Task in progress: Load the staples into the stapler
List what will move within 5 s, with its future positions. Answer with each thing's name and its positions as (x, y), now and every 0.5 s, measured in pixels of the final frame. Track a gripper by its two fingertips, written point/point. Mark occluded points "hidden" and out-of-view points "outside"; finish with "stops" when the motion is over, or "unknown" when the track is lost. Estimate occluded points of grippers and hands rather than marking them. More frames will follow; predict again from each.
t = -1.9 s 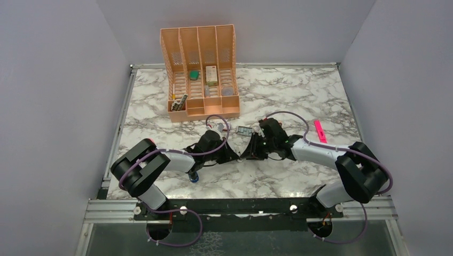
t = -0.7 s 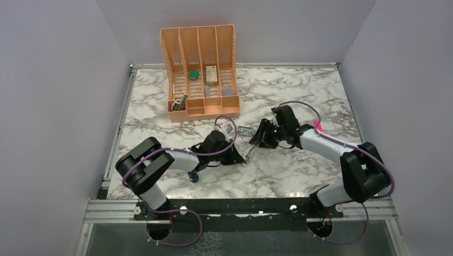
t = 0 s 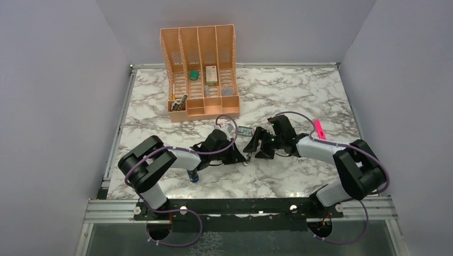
blue and black stapler: (190, 168) (190, 168) (190, 168) (190, 168) (190, 168) (190, 168) (190, 168) (194, 165) (206, 162) (224, 163) (228, 162)
small beige stapler: (249, 155) (248, 155) (252, 148) (261, 139) (265, 136) (265, 136) (265, 136) (265, 136) (265, 136) (265, 136) hidden
robot's left gripper: (246, 160)/(246, 160) (246, 160)/(246, 160) (242, 158)/(249, 157) (237, 152)/(246, 151) (227, 152)/(237, 151) (211, 144)/(229, 141) (183, 161)/(199, 154) (188, 166)/(195, 163) (209, 158)/(213, 158) (226, 163)/(230, 164) (223, 155)/(237, 155)
robot's right gripper: (244, 150)/(255, 156) (243, 153)/(249, 156) (249, 143)/(254, 144) (261, 136)/(267, 136) (261, 139)/(268, 139) (260, 135)/(271, 136) (263, 132)/(278, 133) (261, 141)/(274, 142) (263, 139)/(276, 140) (263, 150)/(275, 152) (258, 152)/(270, 154)

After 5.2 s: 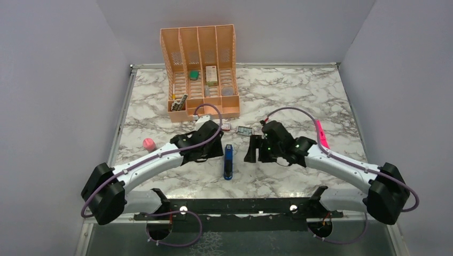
blue and black stapler: (228, 162) (228, 162) (228, 162) (227, 162) (226, 163) (226, 164) (226, 160) (226, 153) stops
robot's left gripper: (211, 153)/(222, 151) (210, 163)/(217, 161) (219, 164)/(223, 163) (222, 167)/(225, 166) (223, 166)/(226, 166) stops
robot's right gripper: (245, 159)/(258, 159) (226, 171)/(240, 170) (224, 171)/(236, 169) (228, 174)/(234, 173) (226, 172)/(232, 172) (227, 173)/(233, 173) (231, 157)/(238, 157) (225, 127)/(234, 126) (219, 123)/(231, 121) (221, 137)/(236, 136) (224, 148)/(235, 148)

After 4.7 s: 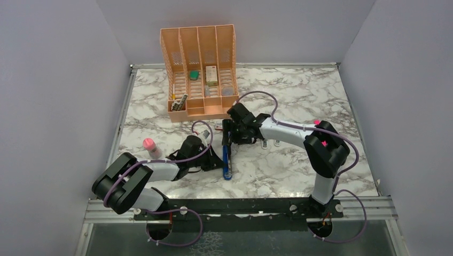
blue and black stapler: (227, 151) (227, 151) (227, 151) (229, 152) (242, 155) (272, 151) (286, 141) (292, 135) stops
robot's left gripper: (226, 165)/(226, 165) (226, 165)/(226, 165) (225, 166)/(225, 166) (225, 166)/(226, 166) (220, 166)/(230, 163) (220, 165)/(231, 162) (219, 164)/(230, 161) (217, 163)/(229, 160) (216, 155)/(227, 152) (206, 127)/(218, 125) (202, 124)/(216, 122)
robot's right gripper: (223, 144)/(237, 143) (224, 148)/(233, 148) (223, 148)/(228, 148) (224, 151)/(228, 151) (241, 154)/(245, 154) (271, 149)/(276, 150) (294, 138)/(298, 139) (289, 134)/(296, 136) (289, 122)/(299, 125) (257, 107)/(265, 108) (243, 118)/(252, 117)

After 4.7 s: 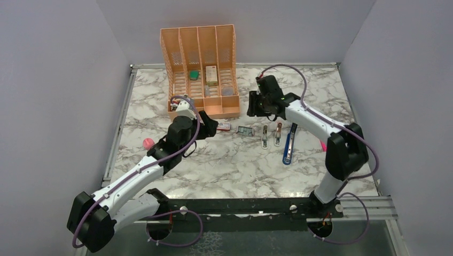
small tray of staples: (245, 131) (246, 135) (247, 138) (248, 142) stops
robot's right gripper: (249, 113)/(257, 113) (241, 121)/(249, 121) (243, 132)/(252, 131) (244, 137)/(252, 136) (242, 136)/(248, 135) (243, 142)/(248, 142) (243, 144)/(248, 143) (244, 143)/(247, 143) (245, 142)/(248, 142) (254, 162)/(257, 162) (251, 162)/(258, 162)

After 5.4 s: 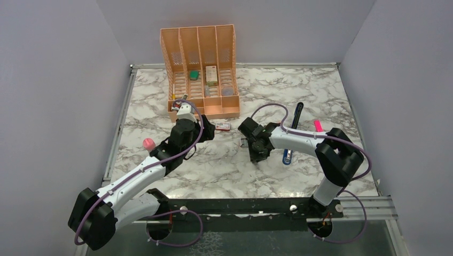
robot's left gripper: (200, 127)/(214, 126) (199, 127)/(213, 126) (191, 109)/(208, 108) stops
robot's right gripper: (253, 161)/(257, 161) (257, 156)/(259, 156) (279, 136)/(282, 136) (292, 142)/(295, 143) stops

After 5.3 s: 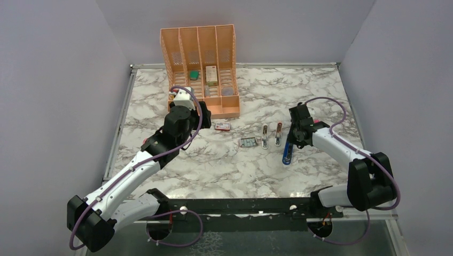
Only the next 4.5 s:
robot's right gripper: (291, 141)/(293, 142) (289, 141)/(294, 142) (286, 127)/(292, 129) (260, 133)/(265, 133) (247, 138)/(250, 137) (251, 141)/(256, 140) (252, 141)/(257, 140) (252, 140)/(254, 140) (252, 140)/(254, 139) (255, 152)/(257, 152)

